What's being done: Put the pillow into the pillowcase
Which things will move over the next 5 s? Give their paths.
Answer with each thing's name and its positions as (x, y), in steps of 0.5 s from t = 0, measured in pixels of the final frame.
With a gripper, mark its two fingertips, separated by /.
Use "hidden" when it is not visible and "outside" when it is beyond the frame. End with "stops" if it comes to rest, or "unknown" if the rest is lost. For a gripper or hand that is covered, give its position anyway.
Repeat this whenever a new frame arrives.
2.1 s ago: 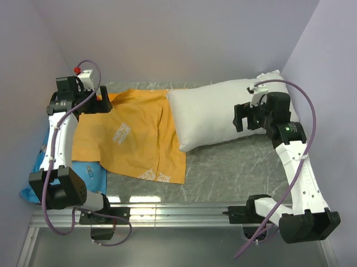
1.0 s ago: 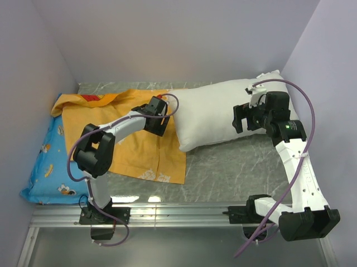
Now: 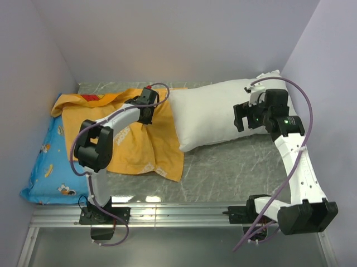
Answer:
white pillow: (231, 111) (231, 111) (231, 111) (232, 112) (229, 118) (223, 121) (218, 117) (216, 116) stops
orange pillowcase: (128, 131) (128, 131) (128, 131) (128, 131) (126, 129) (125, 128) (123, 128) (121, 126) (121, 126) (122, 126) (126, 121)
robot's left gripper: (145, 123)/(145, 123) (147, 121)/(147, 121) (150, 123)/(150, 123) (152, 122)/(152, 122) (152, 114)/(152, 114) (156, 114)/(156, 114) (161, 122)/(161, 122) (149, 122)/(149, 122) (148, 130)/(148, 130) (154, 137)/(154, 137) (169, 110)/(169, 110)
robot's right gripper: (235, 122)/(253, 115) (231, 104)/(248, 95) (213, 99)/(221, 84) (196, 121)/(196, 111) (200, 128)/(200, 128) (185, 118)/(185, 118) (170, 110)/(170, 110) (171, 104)/(171, 104) stops

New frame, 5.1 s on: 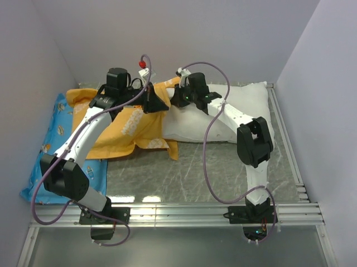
white pillow: (216, 114) (213, 118) (212, 122) (210, 124) (210, 125) (210, 130) (206, 128) (206, 127) (205, 123) stops
orange pillowcase: (126, 120) (124, 130) (125, 137) (125, 139) (124, 138) (123, 136) (119, 131) (119, 130) (122, 122) stops
robot's left gripper: (169, 108)/(169, 108) (151, 108)/(158, 112) (144, 97)/(156, 100) (158, 105)/(160, 105) (186, 93)/(186, 93) (178, 85)/(186, 82) (99, 77)/(111, 75) (109, 110)/(121, 114) (113, 144)/(120, 162) (152, 149)/(149, 165) (155, 153)/(149, 165)
robot's right gripper: (171, 102)/(171, 102) (168, 117)/(168, 117) (168, 126)/(168, 126) (166, 132)/(166, 132) (164, 135)/(164, 135) (164, 122)/(164, 122) (170, 124)/(178, 113) (176, 155)/(178, 136) (172, 131)/(172, 131) stops

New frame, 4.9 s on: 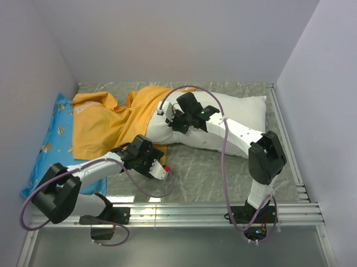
white pillow: (206, 121) (200, 120) (194, 119) (188, 117) (204, 115) (211, 117) (216, 121) (218, 123) (220, 123) stops
orange pillowcase: (122, 122) (122, 128) (123, 135) (124, 141) (127, 136) (128, 132) (129, 127) (130, 125) (134, 123) (135, 122) (134, 120)
robot's left gripper: (154, 152)/(148, 166) (180, 153)/(180, 153) (193, 162)/(190, 172) (129, 113)/(140, 118) (157, 119)/(164, 122) (164, 103)/(174, 108) (153, 109)/(164, 116) (162, 116)/(163, 116) (191, 120)/(191, 120) (179, 116)/(185, 120) (149, 133)/(159, 143)
robot's right gripper: (173, 129)/(173, 129) (168, 127)/(168, 127) (159, 137)/(159, 137) (162, 137)/(166, 133) (182, 123)/(188, 118) (190, 132)/(196, 126) (187, 135)/(197, 128) (187, 134)/(193, 131) (184, 131)/(188, 130) (186, 127)/(195, 122) (190, 146)/(201, 133)

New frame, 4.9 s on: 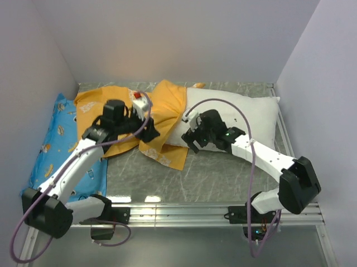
white pillow: (222, 122) (222, 121) (221, 120) (215, 116) (215, 116) (206, 121) (203, 130) (201, 128) (199, 129) (202, 149) (201, 155)
orange pillowcase: (135, 120) (132, 120) (131, 120) (127, 119) (127, 120) (121, 122) (124, 132) (126, 134) (127, 134) (126, 142) (128, 144)
robot's left gripper: (150, 125)/(160, 134) (146, 140)/(154, 155) (144, 139)/(153, 154) (156, 148)/(154, 166) (161, 149)/(158, 156) (191, 147)/(191, 147) (183, 128)/(185, 150) (147, 93)/(160, 100) (136, 86)/(150, 90) (137, 84)/(151, 87) (156, 117)/(170, 123)
robot's right gripper: (189, 145)/(199, 131) (189, 148)/(197, 132) (192, 147)/(195, 135) (186, 125)/(186, 125) (186, 127)/(186, 127) (174, 130)/(174, 130) (173, 161)/(178, 151) (176, 100)/(186, 92) (177, 110)/(177, 110) (172, 144)/(172, 144) (172, 150)/(172, 150)

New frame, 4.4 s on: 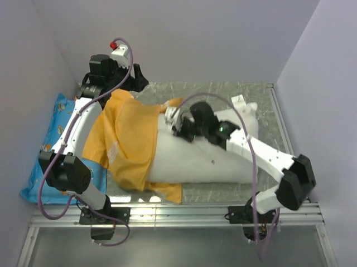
white pillow: (202, 148) (201, 154) (200, 160) (199, 166) (206, 159) (209, 154) (208, 152) (208, 152) (208, 153) (209, 155) (207, 156)
orange pillowcase: (126, 142) (128, 144) (129, 146) (131, 148) (134, 134) (137, 130) (139, 132) (137, 132) (136, 132) (137, 128) (143, 125)
robot's left gripper: (134, 79)/(149, 82) (154, 119)/(168, 124) (165, 125)/(178, 130) (186, 115)/(186, 115) (211, 107)/(211, 107) (218, 96)/(220, 97) (145, 82)/(159, 87) (171, 98)/(182, 108) (170, 104)/(172, 105) (197, 115)/(197, 115) (181, 106)/(189, 112)
robot's right gripper: (175, 134)/(175, 134) (172, 150)/(172, 150) (172, 151)/(172, 151) (173, 150)/(173, 150) (183, 133)/(183, 133) (188, 126)/(188, 126) (187, 124)/(194, 113) (190, 138)/(197, 134) (189, 137)/(193, 136) (186, 135)/(189, 135) (190, 131)/(193, 131)

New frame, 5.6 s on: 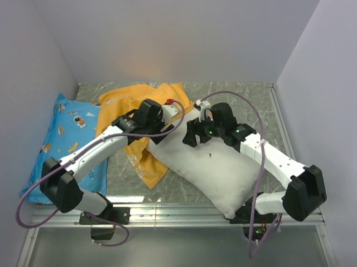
white pillow: (206, 157) (208, 157) (210, 155) (213, 152) (213, 149) (199, 133) (193, 125) (192, 122) (192, 121) stops
orange pillowcase: (141, 125) (140, 125) (143, 128) (145, 131) (146, 131) (138, 116) (144, 107) (143, 104) (143, 103) stops
robot's left gripper: (149, 121)/(161, 135) (162, 130)/(162, 130) (184, 160)/(184, 160) (153, 111)/(162, 122) (120, 113)/(131, 114) (122, 115)/(133, 123) (129, 128)/(144, 141) (146, 135)/(161, 147) (151, 134)/(151, 134) (167, 133)/(174, 148) (166, 122)/(161, 140)
robot's right gripper: (183, 140)/(194, 134) (185, 140)/(191, 137) (183, 138)/(188, 137) (183, 143)/(194, 129) (179, 172)/(183, 154) (181, 120)/(181, 120) (189, 104)/(189, 104) (188, 101)/(188, 101) stops

